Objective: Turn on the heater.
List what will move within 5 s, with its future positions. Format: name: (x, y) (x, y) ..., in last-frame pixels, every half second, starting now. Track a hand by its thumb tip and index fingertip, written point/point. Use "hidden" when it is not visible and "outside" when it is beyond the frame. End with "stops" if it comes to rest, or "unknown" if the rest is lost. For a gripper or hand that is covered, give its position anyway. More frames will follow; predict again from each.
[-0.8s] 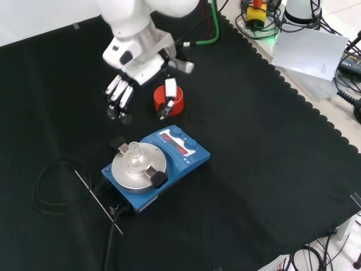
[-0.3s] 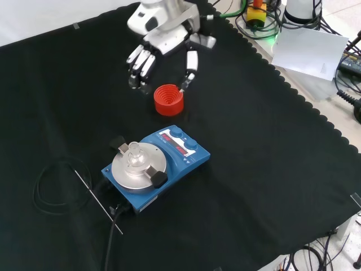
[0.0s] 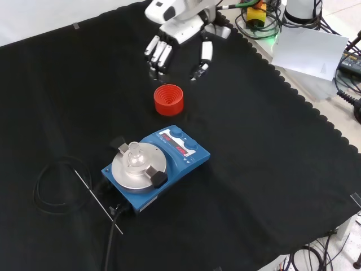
white five-fingered robot hand: (193, 79)/(162, 79) (217, 77)/(190, 78) (216, 81)/(190, 87) (215, 85)/(190, 96) (214, 90)/(190, 105) (214, 96)/(191, 115) (214, 102)/(192, 125) (216, 108)/(193, 133) (214, 110)/(192, 135) (212, 111)/(190, 137) (211, 112)/(189, 138)

